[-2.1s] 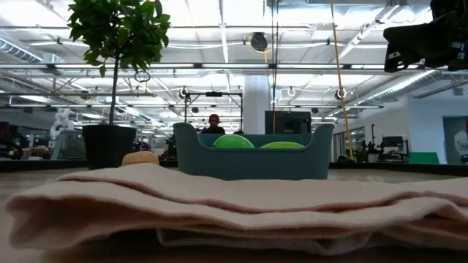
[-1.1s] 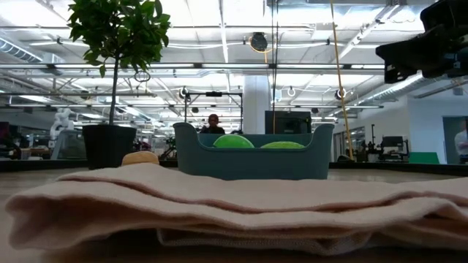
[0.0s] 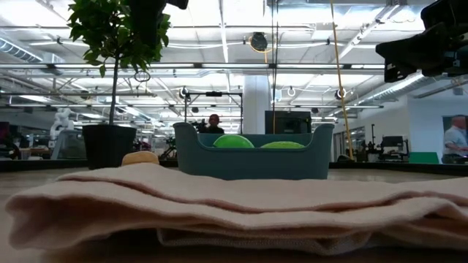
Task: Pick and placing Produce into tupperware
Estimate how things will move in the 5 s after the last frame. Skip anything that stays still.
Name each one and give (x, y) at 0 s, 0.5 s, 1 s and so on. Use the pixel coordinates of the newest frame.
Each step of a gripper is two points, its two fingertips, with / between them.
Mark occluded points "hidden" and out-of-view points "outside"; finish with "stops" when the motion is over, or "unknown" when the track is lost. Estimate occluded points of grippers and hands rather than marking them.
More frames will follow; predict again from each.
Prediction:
robot's left gripper: (153, 51)/(153, 49) (154, 52)/(153, 47) (153, 56)/(152, 43) (154, 76)/(151, 66) (154, 118)/(148, 114) (148, 142)/(145, 138) (148, 153)/(147, 150) (149, 161)/(149, 159) (153, 166)/(152, 165) (148, 182)/(146, 184) (148, 181)/(145, 183)

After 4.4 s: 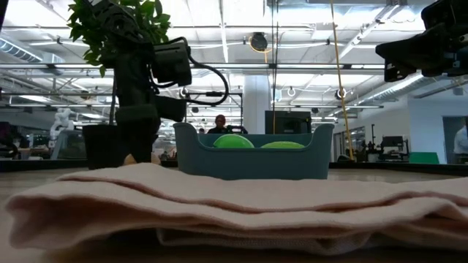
tan potato: (141, 163) (140, 162) (140, 159) (145, 136) (171, 82) (180, 43) (173, 33) (193, 21) (210, 45) (226, 78) (227, 105)
robot's left gripper: (148, 182)/(146, 183) (149, 181)/(145, 183) (150, 175)/(147, 176) (149, 155)/(145, 155) (185, 97)/(182, 92) (193, 62)/(189, 53) (184, 51)/(179, 41) (204, 39)/(203, 26) (241, 61)/(241, 50) (242, 98)/(247, 87) (239, 125)/(243, 118)

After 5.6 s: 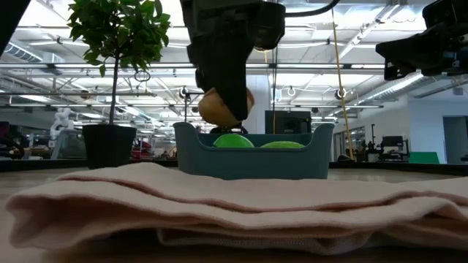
tan potato: (226, 107) (225, 115) (225, 123) (224, 131) (222, 133) (220, 135) (217, 146) (215, 159) hidden hidden hidden
round green fruit: (233, 151) (237, 150) (241, 149) (244, 148) (249, 149) (253, 150) (254, 149) stops
light green oblong vegetable: (282, 155) (284, 154) (286, 154) (287, 153) (289, 153) (291, 153) (294, 152) (297, 150) (294, 153) stops
robot's left gripper: (240, 125)/(245, 120) (239, 124)/(244, 119) (238, 130)/(243, 127) (235, 152)/(241, 150) (235, 156)/(239, 155) (234, 157)/(236, 155) (236, 157)/(237, 154) (233, 154)/(233, 150) (239, 65)/(236, 53) outside outside
robot's right gripper: (379, 47)/(379, 47) (379, 47)/(379, 47) (379, 47)/(379, 47) (379, 47)/(379, 47) (379, 47)/(379, 47) (379, 47)/(379, 47) (379, 47)/(379, 47) (379, 47)/(379, 47) (380, 46)/(380, 46) (381, 38)/(381, 38) (381, 34)/(381, 34)

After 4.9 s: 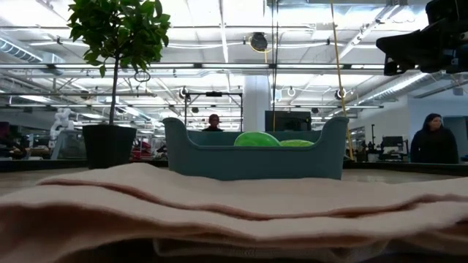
robot's left gripper: outside outside (141, 31)/(141, 31) (125, 55)/(125, 55) (114, 48)/(114, 48) (112, 43)/(112, 43) (102, 51)/(102, 51) (96, 53)/(96, 53) stops
robot's right gripper: (381, 37)/(381, 37) (381, 35)/(381, 35) (381, 24)/(381, 24) (381, 26)/(381, 26) (380, 37)/(380, 37) (381, 31)/(381, 31) (381, 33)/(381, 33) (381, 33)/(381, 33) (381, 28)/(381, 28) stops

